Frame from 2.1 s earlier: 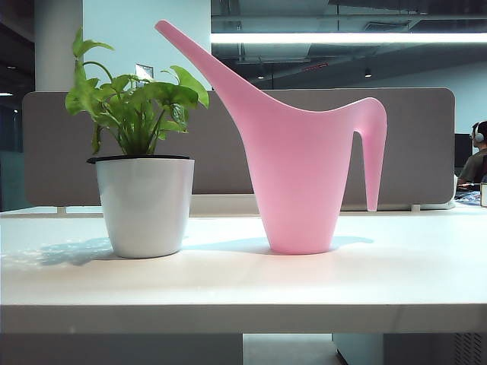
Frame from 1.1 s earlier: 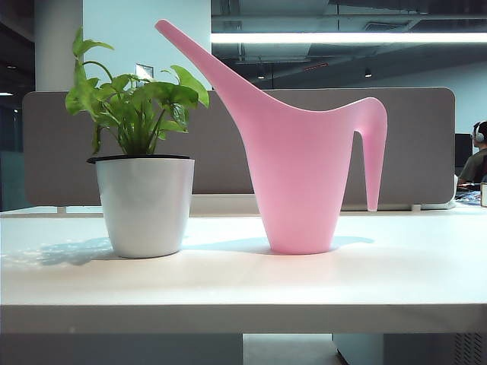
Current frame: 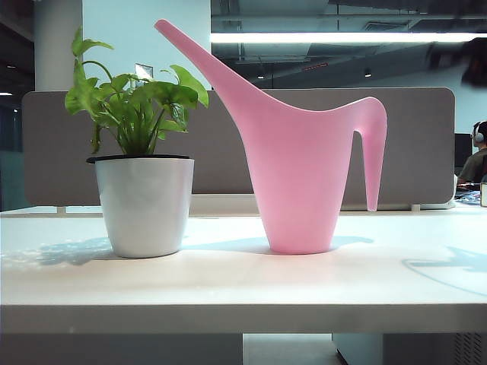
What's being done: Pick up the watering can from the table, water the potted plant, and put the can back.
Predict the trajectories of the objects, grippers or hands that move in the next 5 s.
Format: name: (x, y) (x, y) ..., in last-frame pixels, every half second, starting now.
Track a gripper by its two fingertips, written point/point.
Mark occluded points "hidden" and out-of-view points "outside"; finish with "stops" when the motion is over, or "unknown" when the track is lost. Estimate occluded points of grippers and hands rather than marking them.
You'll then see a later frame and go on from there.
pink watering can: (293, 152) (293, 152) (293, 152) (291, 151) (287, 149) (279, 147) (268, 145) stops
robot's right gripper: (464, 72)/(465, 72) (386, 138)/(404, 138) (358, 137)/(382, 137) (362, 152)/(384, 152) (347, 139)/(367, 139) (332, 155)/(351, 156) (331, 157)/(350, 157) (358, 148)/(373, 148) (348, 145)/(359, 146) (341, 160)/(350, 162) (324, 150)/(339, 152)

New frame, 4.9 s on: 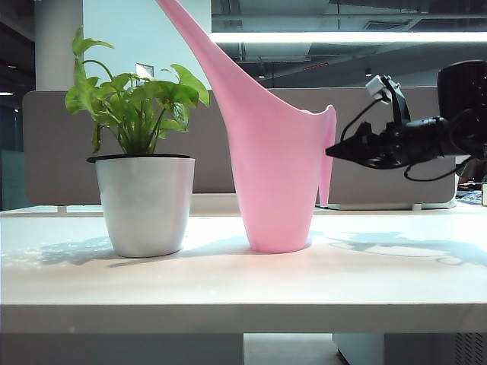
pink watering can: (269, 145) (269, 145) (269, 145) (268, 147) (276, 115) (302, 40) (317, 30) (337, 18) (338, 28) (341, 37) (344, 39)
robot's right gripper: (325, 153)/(340, 155) (316, 153)/(331, 155) (302, 160)/(317, 162) (307, 159)/(313, 160) (328, 107)/(336, 108) (364, 25)/(375, 22) outside outside outside outside outside

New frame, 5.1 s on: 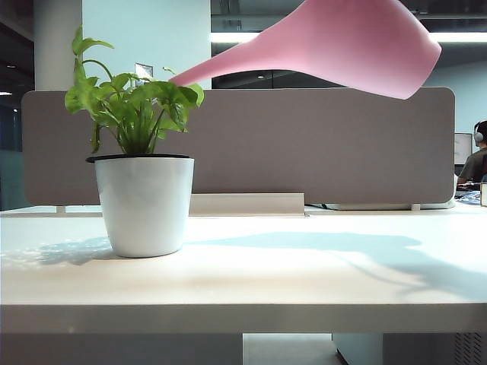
pink watering can: (345, 40) (331, 53) (297, 106) (293, 138) (289, 153) stops
robot's right gripper: outside outside (358, 81)/(371, 77) (367, 139)/(381, 138) (358, 151)/(373, 151) (352, 158)/(388, 159) (409, 139)/(429, 140) (435, 121)/(436, 121) (388, 126)/(388, 126) (397, 173)/(397, 173) (401, 189)/(401, 189)

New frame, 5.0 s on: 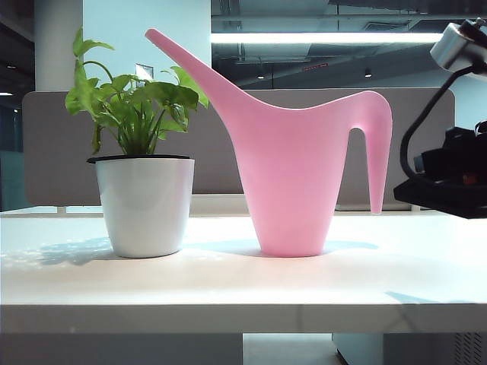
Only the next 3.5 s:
robot's right gripper: (401, 189)/(401, 189) (407, 212)/(407, 212) (457, 180)/(457, 180) outside outside outside stops

